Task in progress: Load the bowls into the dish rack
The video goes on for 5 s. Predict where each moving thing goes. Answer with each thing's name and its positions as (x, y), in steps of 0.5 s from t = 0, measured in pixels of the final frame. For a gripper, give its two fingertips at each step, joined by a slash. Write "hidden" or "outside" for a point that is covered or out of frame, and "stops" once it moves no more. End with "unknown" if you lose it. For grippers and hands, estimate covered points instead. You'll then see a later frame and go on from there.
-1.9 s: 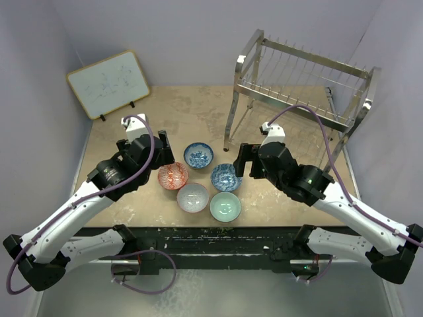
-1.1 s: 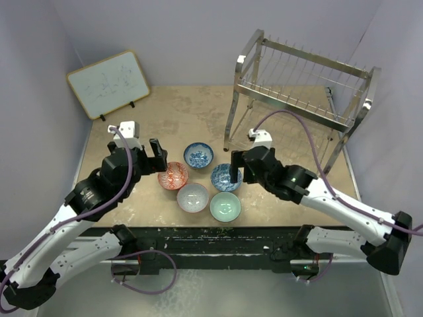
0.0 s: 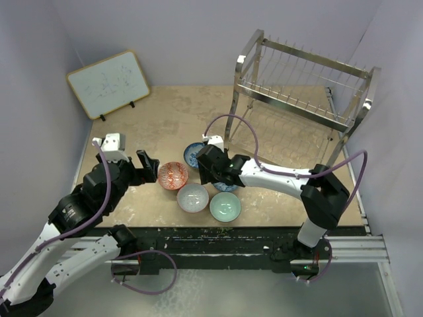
blue floral bowl with dotted white outside: (226, 178) (226, 178) (225, 175) (238, 173) (242, 168) (237, 158) (237, 148) (243, 136) (247, 125) (252, 110) (254, 104)
robot's left gripper: (132, 160)/(157, 159) (130, 162)/(156, 161) (130, 162)/(156, 161) (129, 163)/(155, 163) (130, 163)/(155, 162) (131, 160)/(156, 160) (129, 154)/(155, 155) (127, 151)/(154, 153) (126, 151)/(152, 152) (123, 150)/(150, 152) (121, 150)/(149, 152)
robot's right gripper: (205, 176)/(219, 173) (208, 177)/(220, 175) (215, 176)/(217, 176) (224, 168)/(224, 168) (232, 162)/(232, 162) (231, 154)/(231, 154) (237, 143)/(237, 143) (246, 128)/(246, 128) (250, 117)/(250, 117) (258, 102)/(258, 102) (259, 100)/(259, 100)

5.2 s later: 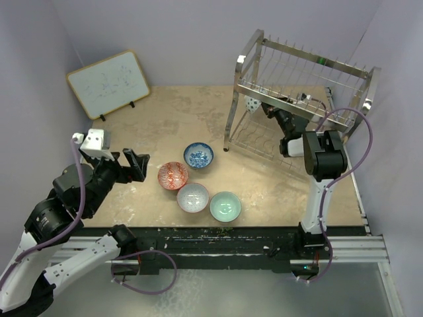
blue floral bowl with dotted white outside: (254, 102) (256, 106) (257, 109) (258, 110) (257, 110) (257, 110) (257, 110) (256, 110) (256, 110) (255, 110) (253, 112)
robot's left gripper: (120, 151)/(148, 153) (120, 152)/(147, 156) (123, 152)/(150, 156) (123, 152)/(150, 156) (123, 153)/(150, 157) (123, 154)/(150, 158) (121, 154)/(148, 158) (119, 155)/(146, 159) stops
robot's right gripper: (259, 94)/(259, 94) (261, 99)/(261, 99) (264, 100)/(264, 102) (268, 105)/(268, 107) (275, 99)/(274, 104) (263, 101)/(265, 108) (256, 99)/(259, 105) (254, 100)/(256, 104) (255, 100)/(255, 100) (257, 100)/(257, 100) (257, 106)/(257, 106)

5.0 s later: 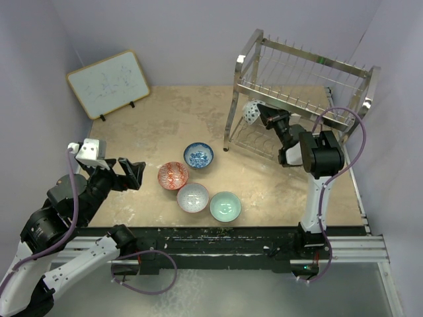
blue floral bowl with dotted white outside: (253, 112) (255, 116) (257, 121) (261, 125) (264, 129) (266, 130) (266, 131) (267, 128) (264, 117) (260, 111) (260, 110)
robot's right gripper: (257, 106)/(257, 106) (261, 113)/(261, 113) (269, 119)/(268, 122) (274, 117)/(274, 124) (275, 118)/(278, 131) (273, 116)/(282, 131) (269, 125)/(283, 138) (272, 129)/(283, 137) (266, 115)/(276, 121) (263, 108)/(271, 114) (262, 108)/(275, 116)

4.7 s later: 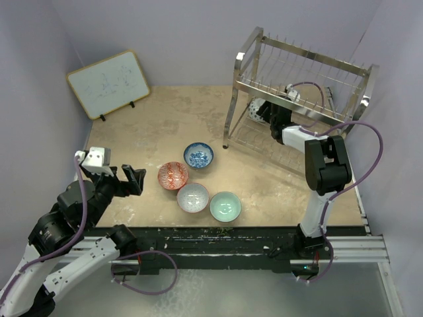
pale green bowl: (225, 207) (225, 207) (225, 207) (225, 207) (225, 207) (225, 207) (227, 206) (230, 194) (232, 177) (235, 158) (241, 139)
robot's left gripper: (118, 165)/(144, 168) (116, 166)/(143, 168) (118, 166)/(144, 167) (120, 165)/(146, 166) (120, 166)/(146, 166) (117, 168)/(143, 169) (117, 169)/(143, 169) (115, 168)/(141, 169) (113, 167)/(139, 167) (110, 164)/(137, 164) (105, 164)/(131, 164)
robot's right gripper: (262, 108)/(273, 114) (260, 113)/(274, 120) (251, 142)/(266, 148) (234, 173)/(249, 174) (211, 214)/(228, 208) (209, 216)/(222, 212) (215, 214)/(217, 213) (219, 204)/(220, 204) (228, 177)/(228, 177) (232, 153)/(232, 153) (241, 136)/(241, 136)

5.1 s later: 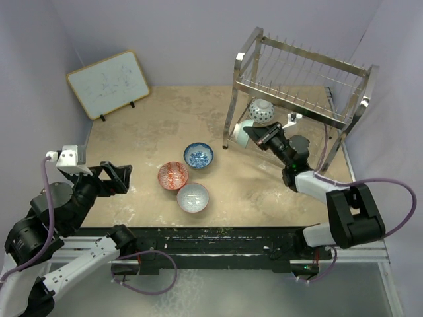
pale green bowl: (243, 133) (248, 122) (252, 120) (256, 122) (259, 125) (260, 129) (262, 131) stops
robot's right gripper: (245, 128)/(246, 128) (251, 114)/(251, 114) (255, 115)/(255, 115) (261, 117)/(261, 117) (266, 121)/(266, 122) (268, 128)/(268, 133) (270, 124)/(271, 136) (268, 125)/(272, 141) (269, 125)/(280, 141) (273, 127)/(287, 140) (259, 127)/(274, 136)

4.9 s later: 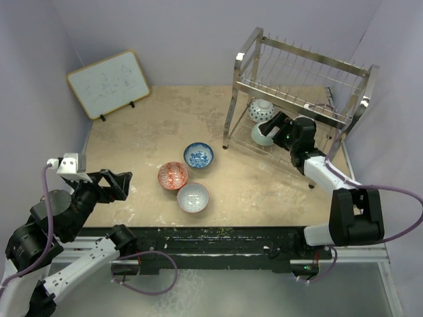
pale green bowl: (264, 133) (265, 133) (266, 132) (271, 132) (288, 129) (294, 130) (297, 130) (301, 129) (308, 128) (313, 129) (315, 131)
robot's right gripper: (261, 126)/(276, 136) (254, 131)/(264, 137) (244, 128)/(253, 131) (252, 123)/(262, 127) (269, 120)/(283, 126) (273, 119)/(287, 125) (270, 128)/(284, 134) (277, 123)/(292, 130) (290, 123)/(304, 131) (285, 121)/(303, 128) (265, 130)/(284, 134)

